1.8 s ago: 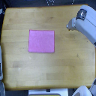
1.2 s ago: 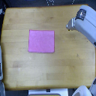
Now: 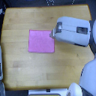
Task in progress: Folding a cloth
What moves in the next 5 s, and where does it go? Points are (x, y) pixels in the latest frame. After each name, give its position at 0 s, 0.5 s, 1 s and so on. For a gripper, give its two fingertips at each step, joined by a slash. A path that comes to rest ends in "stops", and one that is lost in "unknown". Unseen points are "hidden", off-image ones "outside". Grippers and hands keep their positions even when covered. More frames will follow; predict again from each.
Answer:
pink cloth: (42, 41) (42, 41) (42, 41) (42, 41) (42, 41) (43, 42) (43, 42) (42, 42) (42, 42) (40, 42) (37, 41)
robot gripper: (52, 38)/(61, 38) (48, 40)/(58, 40) (48, 42)/(57, 42) (48, 43)/(57, 43) (49, 43)/(56, 43) (51, 44)/(55, 44) (52, 44)/(54, 44) (51, 42)/(53, 42) (50, 41)/(52, 41) (46, 41)/(47, 41) (40, 41)/(41, 41)

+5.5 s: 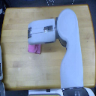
pink cloth: (35, 41) (35, 41) (35, 41) (34, 41) (34, 41) (34, 41) (33, 41) stops
robot gripper: (34, 40)/(36, 40) (33, 39)/(34, 39) (32, 38)/(33, 38) (31, 38)/(32, 38) (30, 39)/(32, 39) (29, 38)/(31, 38) (28, 38)/(31, 38) (25, 38)/(34, 38) (25, 36)/(35, 36) (26, 28)/(36, 29) (27, 21)/(37, 22)

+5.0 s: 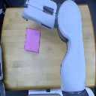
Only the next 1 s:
robot gripper: (27, 21)/(37, 22) (35, 19)/(44, 21) (50, 23)/(59, 24)

